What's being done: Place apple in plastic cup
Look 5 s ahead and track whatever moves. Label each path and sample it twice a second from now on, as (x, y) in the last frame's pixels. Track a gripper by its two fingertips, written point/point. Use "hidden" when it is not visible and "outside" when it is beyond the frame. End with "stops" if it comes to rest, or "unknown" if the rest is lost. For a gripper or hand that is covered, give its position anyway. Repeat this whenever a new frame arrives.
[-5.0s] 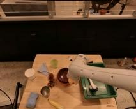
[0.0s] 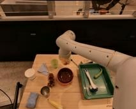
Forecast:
small red apple: (65, 61) (65, 61) (65, 61) (64, 60) (64, 60) (64, 60) (63, 59) (63, 59) (63, 58) stops
robot's right gripper: (63, 61)/(63, 60) (63, 60)/(62, 60) (62, 59)/(62, 59) (62, 59)/(61, 58) (62, 58)/(61, 58) (61, 58)/(61, 58) (61, 58)/(60, 57) stops

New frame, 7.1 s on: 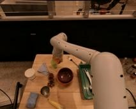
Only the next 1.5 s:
small red apple: (58, 60) (54, 61) (53, 59) (53, 58)
robot's right gripper: (57, 60)/(56, 60) (53, 61)/(53, 60) (55, 60)/(48, 60) (58, 59)/(45, 58)

